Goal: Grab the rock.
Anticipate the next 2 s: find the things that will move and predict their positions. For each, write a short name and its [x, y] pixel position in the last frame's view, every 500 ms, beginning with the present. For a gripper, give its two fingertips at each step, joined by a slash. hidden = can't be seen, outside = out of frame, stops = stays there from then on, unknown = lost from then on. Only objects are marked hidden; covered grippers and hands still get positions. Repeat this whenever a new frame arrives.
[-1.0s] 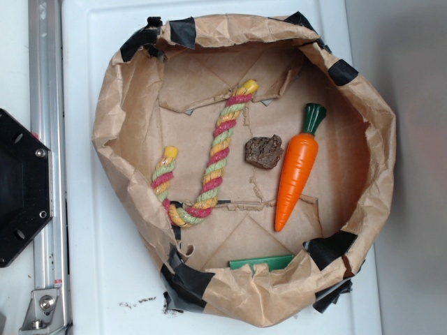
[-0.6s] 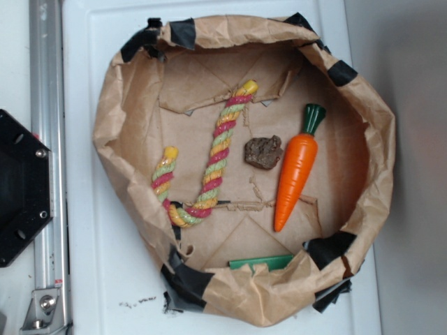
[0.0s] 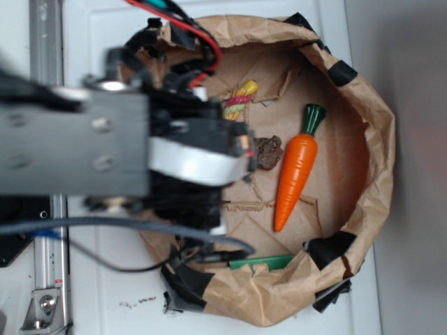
orange toy carrot: [298, 165] [298, 165] [298, 165] [278, 164] [270, 164]
black robot gripper: [203, 105]/[212, 216] [257, 110]/[256, 199] [268, 116]/[263, 187] [265, 134]/[261, 177] [295, 142]/[291, 180]

